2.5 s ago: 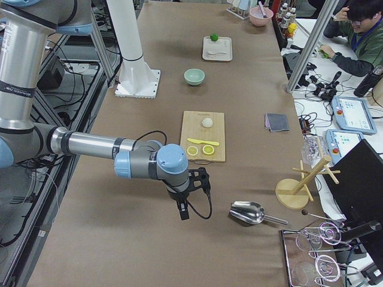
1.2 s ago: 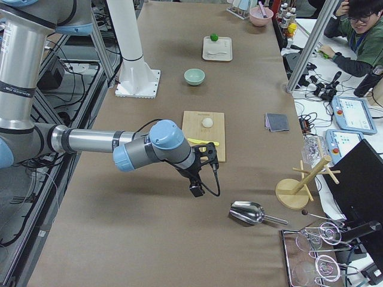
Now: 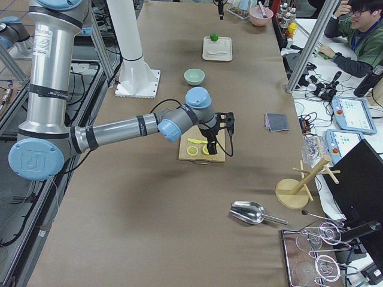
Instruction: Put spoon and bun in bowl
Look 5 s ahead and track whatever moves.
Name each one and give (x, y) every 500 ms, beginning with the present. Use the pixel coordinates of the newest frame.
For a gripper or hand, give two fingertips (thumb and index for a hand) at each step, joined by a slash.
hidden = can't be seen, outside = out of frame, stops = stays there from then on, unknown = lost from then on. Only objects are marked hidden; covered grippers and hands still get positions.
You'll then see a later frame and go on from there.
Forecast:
robot's left gripper: (223, 14)/(222, 18) (222, 30)/(223, 35) (223, 41)/(223, 46) (221, 48)/(222, 51) (220, 49)/(221, 53) (221, 51)/(221, 52) (221, 49)/(221, 49) (220, 49)/(220, 49) (218, 47)/(218, 52) (218, 48)/(217, 54) (218, 50)/(217, 55)
robot's right gripper: (215, 136)/(215, 153) (218, 120)/(216, 134) (217, 113)/(214, 126) stops

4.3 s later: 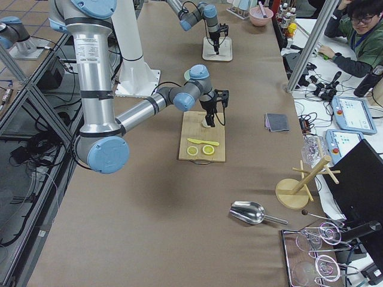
white spoon: (216, 53) (216, 53) (216, 53) (216, 53) (216, 53) (215, 52) (215, 51) (214, 51) hidden hidden (200, 76)
hand on the right: (349, 4)/(351, 0) (347, 4)/(348, 0) (344, 4)/(345, 0) (342, 4)/(342, 0) (342, 27)/(340, 21) (342, 22)/(341, 16) (342, 13)/(343, 7) (344, 9)/(346, 3) (349, 12)/(351, 6) (354, 15)/(357, 10) (355, 12)/(358, 7)
robot's left gripper: (218, 47)/(218, 53) (218, 49)/(217, 55) (218, 50)/(217, 55) (216, 53)/(215, 57) (215, 54)/(214, 57) (215, 53)/(214, 56) (214, 51)/(214, 53) (210, 53)/(210, 55) (198, 65)/(198, 67) (196, 69)/(196, 71) (194, 68)/(195, 72)

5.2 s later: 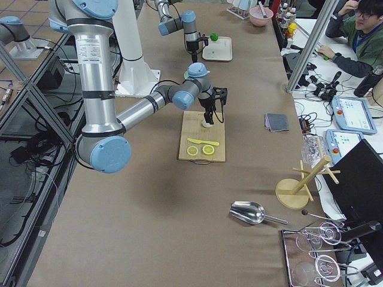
white round bun: (207, 123) (207, 123) (207, 122) (208, 119) (208, 117) (208, 108) (206, 88) (199, 81) (193, 75) stops
hand on the left: (321, 48)/(317, 50) (321, 48)/(317, 50) (321, 49)/(317, 50) (321, 49)/(317, 50) (321, 49)/(317, 50) (322, 48)/(318, 48) (325, 45)/(321, 45) (329, 42)/(325, 42) (332, 39)/(329, 39) stops
hand on the right: (354, 9)/(358, 4) (350, 11)/(352, 4) (346, 14)/(346, 7) (339, 20)/(338, 15) (333, 27)/(330, 24) (329, 31)/(325, 30) (330, 33)/(326, 31) (331, 34)/(326, 32) (332, 35)/(327, 34) stops
robot's left gripper: (196, 66)/(196, 70) (207, 53)/(206, 59) (215, 42)/(213, 48) (216, 41)/(214, 47) (216, 41)/(214, 47) (216, 41)/(214, 47) (216, 42)/(214, 48) (215, 43)/(213, 49) (215, 44)/(213, 50) (218, 39)/(216, 46) (226, 16)/(223, 23)
robot's right gripper: (214, 111)/(212, 124) (211, 111)/(209, 124) (207, 113)/(205, 122) (208, 119)/(207, 125) (207, 118)/(207, 121) (209, 105)/(209, 106) (203, 78)/(203, 79) (194, 66)/(194, 67) (194, 60)/(193, 66) (204, 57)/(203, 68) (227, 85)/(229, 96)

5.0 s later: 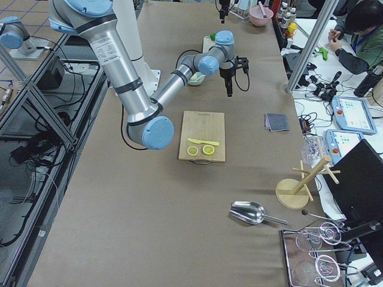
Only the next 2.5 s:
robot's left gripper: (226, 18)/(222, 26) outside outside stops
robot's right gripper: (226, 81)/(227, 93) (233, 128)/(240, 143) (205, 175)/(210, 195) (197, 183)/(201, 204) (195, 183)/(199, 204) (191, 186)/(193, 208)

